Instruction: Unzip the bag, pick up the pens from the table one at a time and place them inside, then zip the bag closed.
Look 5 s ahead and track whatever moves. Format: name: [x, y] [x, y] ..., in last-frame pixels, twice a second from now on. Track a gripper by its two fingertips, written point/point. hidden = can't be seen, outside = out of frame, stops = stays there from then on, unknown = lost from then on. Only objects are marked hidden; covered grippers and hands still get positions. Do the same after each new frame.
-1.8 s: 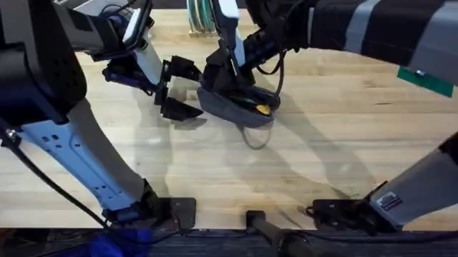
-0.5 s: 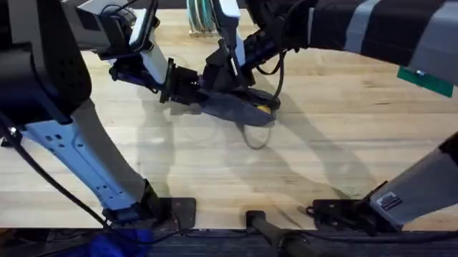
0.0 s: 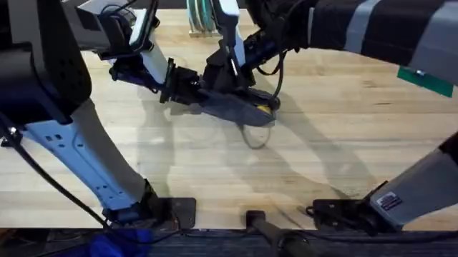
robot's right gripper: [202, 86]/[202, 86] [208, 86]/[208, 86] [217, 89]/[217, 89] [226, 89]/[226, 89] [237, 91]/[237, 91] [251, 94]/[251, 94] [258, 96]/[258, 96] [269, 95]/[269, 95] [277, 99]/[277, 99] [282, 103]/[282, 103] [286, 107]/[286, 107]

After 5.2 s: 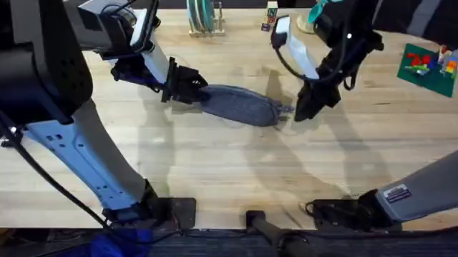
robot's left gripper: [210, 92]/[210, 92] [210, 92]/[210, 92] [210, 92]/[210, 92] [212, 79]/[209, 105] [211, 77]/[209, 105] [211, 64]/[208, 92] [236, 68]/[226, 98] [248, 78]/[237, 105] [248, 75]/[240, 100] [243, 76]/[236, 100] [242, 79]/[237, 102]
robot's right gripper: [294, 118]/[294, 118] [300, 119]/[300, 119] [301, 119]/[301, 119] [301, 132]/[302, 109] stops

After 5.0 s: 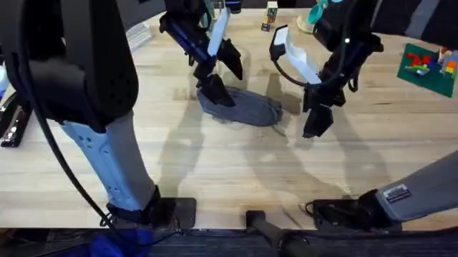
robot's left gripper: [242, 79]/[237, 102] [240, 90]/[240, 90] stops
robot's right gripper: [303, 134]/[303, 111] [303, 134]/[303, 111] [303, 134]/[304, 112] [301, 138]/[302, 117] [310, 136]/[314, 110] [313, 152]/[322, 119] [301, 156]/[304, 117] [298, 156]/[296, 120] [290, 142]/[288, 108] [280, 128]/[285, 98] [276, 124]/[281, 96]

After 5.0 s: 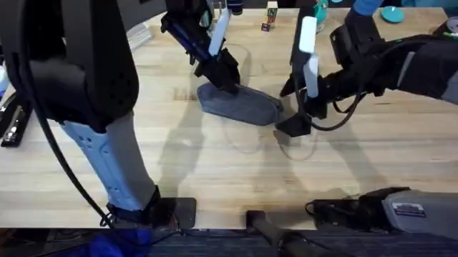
gray zippered pencil bag: [239, 104] [239, 104] [239, 104] [239, 104] [239, 104] [239, 104] [239, 104] [241, 104] [245, 105] [249, 107] [250, 108]
robot's left gripper: [240, 88]/[240, 88] [240, 88]/[240, 88] [240, 87]/[240, 87] [240, 87]/[240, 87] [240, 87]/[240, 87] [240, 87]/[240, 87] [240, 87]/[240, 87] [242, 87]/[242, 87] [246, 87]/[246, 87] stops
robot's right gripper: [276, 124]/[281, 96] [276, 124]/[280, 96] [275, 123]/[278, 94] [277, 122]/[276, 91] [276, 122]/[277, 92] [275, 120]/[278, 93] [276, 105]/[277, 105] [278, 110]/[278, 110] [284, 113]/[284, 113] [289, 120]/[289, 120] [292, 121]/[292, 121]

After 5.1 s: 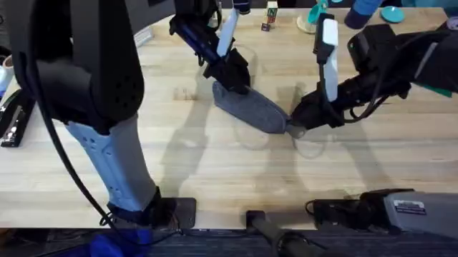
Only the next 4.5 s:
robot's left gripper: [249, 88]/[249, 88] [249, 88]/[249, 88] [249, 88]/[249, 88] [249, 88]/[249, 88] [249, 88]/[249, 88] [242, 72]/[237, 96] [242, 71]/[236, 96] [236, 52]/[235, 82] [221, 50]/[227, 83] [206, 45]/[221, 80]
robot's right gripper: [292, 122]/[292, 122] [288, 133]/[288, 133] [288, 135]/[288, 135] [285, 138]/[285, 138] [288, 162]/[284, 135] [289, 163]/[285, 136] [295, 161]/[291, 133] [310, 156]/[314, 125] [316, 142]/[334, 109] [331, 112]/[370, 98]

